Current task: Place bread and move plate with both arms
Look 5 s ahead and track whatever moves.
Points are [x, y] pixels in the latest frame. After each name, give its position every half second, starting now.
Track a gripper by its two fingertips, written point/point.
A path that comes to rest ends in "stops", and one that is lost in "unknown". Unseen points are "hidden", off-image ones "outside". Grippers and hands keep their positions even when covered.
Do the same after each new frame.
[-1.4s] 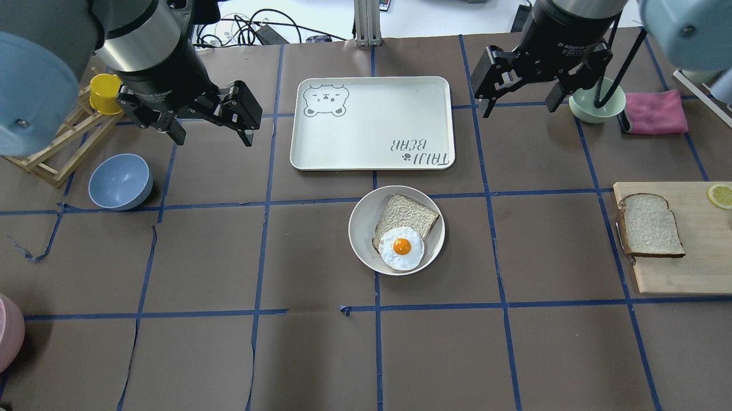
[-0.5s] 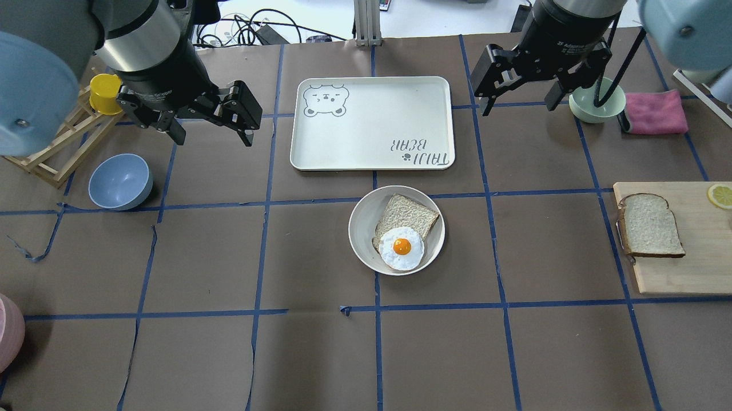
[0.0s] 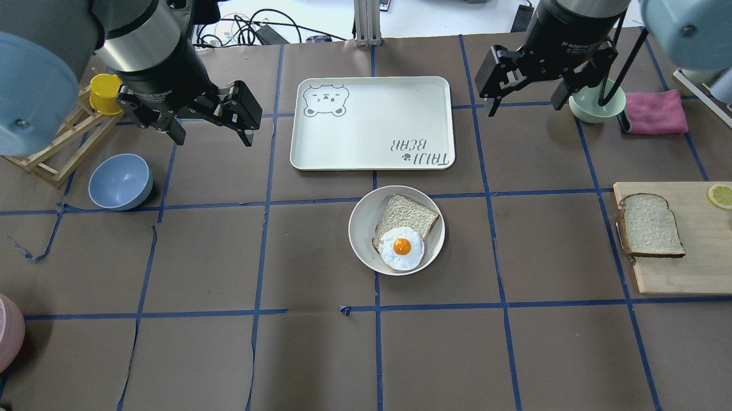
robot's right gripper: [491, 112]/[552, 106] [491, 114]/[551, 109] [507, 125]/[569, 118] [506, 125]/[567, 118] [506, 125]/[567, 118] [507, 125]/[568, 118] [507, 126]/[568, 119] [508, 128]/[569, 121] [510, 129]/[571, 121] [510, 129]/[572, 121] [540, 134]/[600, 129]

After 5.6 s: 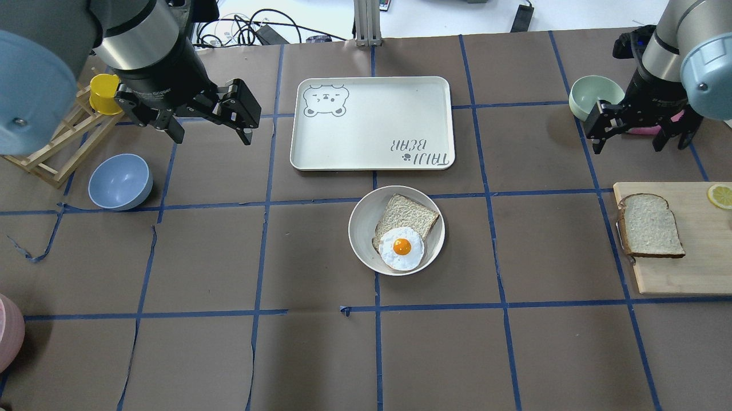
slice of bread with brown crust: [651, 225] [651, 225] [651, 225] [651, 225] [651, 225] [651, 225] [651, 225] [655, 226] [659, 228] [663, 229] [636, 213]
robot's right gripper: [598, 148]/[654, 146] [605, 163]/[655, 160] [604, 170]/[653, 167] [597, 176]/[643, 175] [596, 177]/[641, 176] [597, 193]/[640, 191] [621, 213]/[667, 212] [617, 230]/[662, 230] [622, 234]/[655, 234] [636, 230]/[648, 230] [642, 230]/[645, 230]

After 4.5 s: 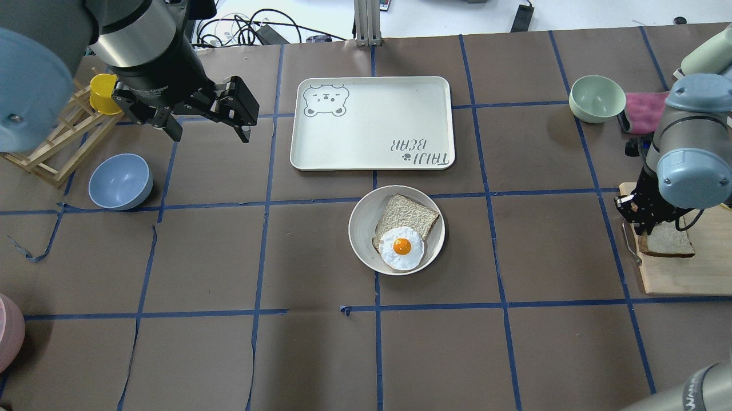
slice of bread with brown crust: [663, 229] [637, 213] [610, 197] [582, 182] [465, 206] [423, 228] [414, 233] [412, 235] [404, 232] [399, 228] [399, 227]
robot's right gripper: [636, 230]/[649, 230] [642, 230]/[645, 230] [638, 202]/[642, 202] [572, 168]/[576, 168] [451, 192]/[454, 192] [408, 217]/[411, 218] [400, 224]/[403, 225] [399, 224]/[402, 224] [388, 220]/[410, 225] [378, 198]/[415, 206] [424, 149]/[470, 153]

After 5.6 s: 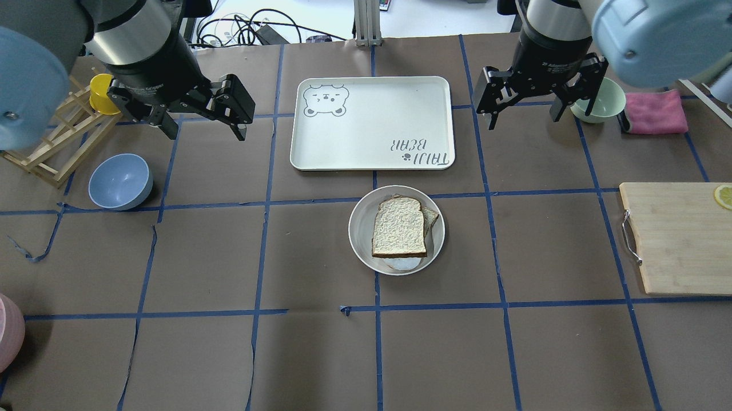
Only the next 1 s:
robot's right gripper: [491, 125]/[549, 119] [503, 116]/[567, 106] [499, 117]/[562, 108]

